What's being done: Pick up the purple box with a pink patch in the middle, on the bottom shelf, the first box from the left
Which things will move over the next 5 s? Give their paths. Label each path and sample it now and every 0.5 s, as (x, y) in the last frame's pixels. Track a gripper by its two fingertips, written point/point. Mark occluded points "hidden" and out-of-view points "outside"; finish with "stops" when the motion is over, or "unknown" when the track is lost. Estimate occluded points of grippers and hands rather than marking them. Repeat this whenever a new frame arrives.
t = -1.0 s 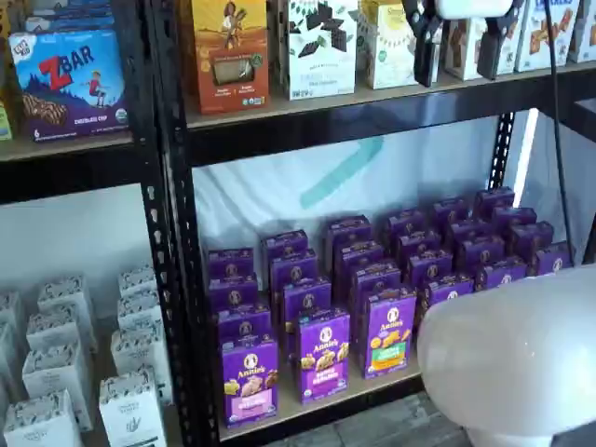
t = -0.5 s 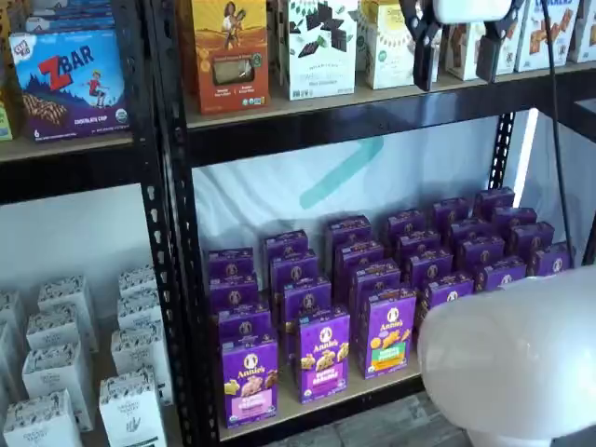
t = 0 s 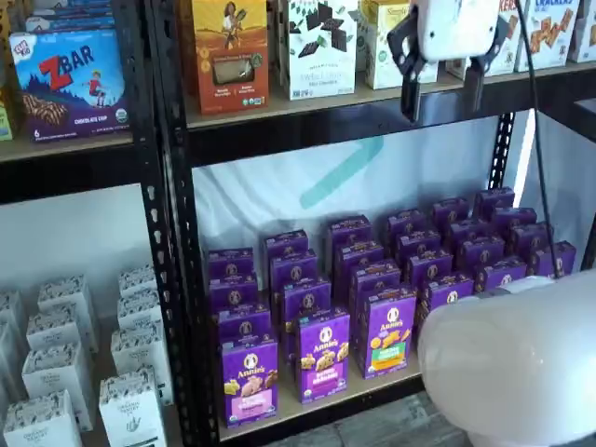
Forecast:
white robot gripper with black fingers: (412, 122)/(473, 112) (399, 159)/(457, 149) (386, 195)/(441, 187) (372, 232)/(426, 224) (366, 261)/(416, 254) (358, 282)/(406, 275) (346, 296)/(393, 289) (331, 311)/(376, 305) (319, 324)/(363, 317) (310, 333)/(354, 325) (301, 343)/(345, 334)

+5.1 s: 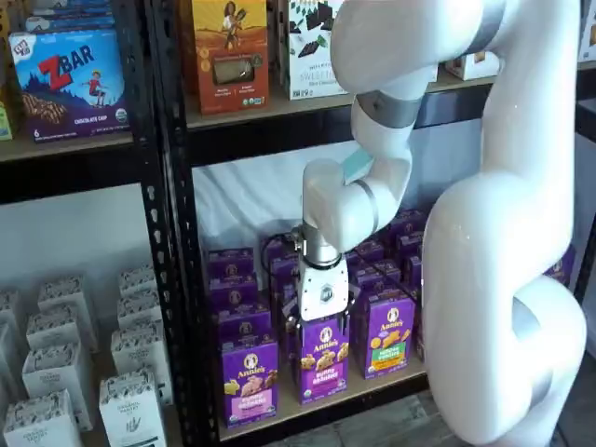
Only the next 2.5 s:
white robot gripper with black fingers: (299, 345)/(343, 335) (290, 342)/(331, 333) (280, 340)/(319, 331) (275, 338)/(314, 328) (269, 336)/(309, 326) (266, 335)/(306, 325)

